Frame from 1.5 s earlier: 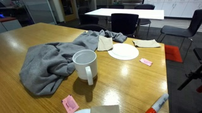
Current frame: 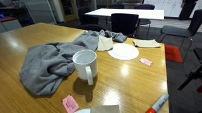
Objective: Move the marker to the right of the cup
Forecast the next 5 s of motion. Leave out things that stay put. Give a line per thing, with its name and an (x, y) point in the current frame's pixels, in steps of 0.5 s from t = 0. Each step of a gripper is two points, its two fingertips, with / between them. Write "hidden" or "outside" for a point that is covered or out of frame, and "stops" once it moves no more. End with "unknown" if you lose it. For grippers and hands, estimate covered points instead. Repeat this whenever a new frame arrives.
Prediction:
grey marker with red cap: (156, 106) (156, 106) (156, 106) (156, 106) (156, 106) (156, 106) (156, 106) (156, 106) (155, 106) (147, 94) (141, 74)
gripper: (182, 20)/outside (169, 38)/outside (163, 58)/outside (158, 73)/(198, 97) (154, 83)/(191, 107) (151, 89)/outside (146, 94)/outside (145, 102)/outside (148, 109)/outside (142, 97)/(147, 103) (134, 73)/(137, 78)

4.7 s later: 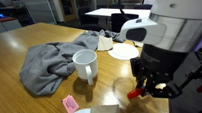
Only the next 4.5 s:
grey marker with red cap: (145, 89) (139, 66) (132, 54) (125, 47) (116, 48) (109, 51) (106, 55) (102, 63) stops
gripper: (138, 89)/(143, 95) (132, 66)/(135, 70) (128, 52)/(129, 55) (120, 46)/(119, 48) (112, 48)/(110, 50) (107, 50)/(105, 52) (105, 53)/(103, 55) (106, 50)/(98, 55) (110, 41)/(98, 46) (120, 30)/(108, 34)

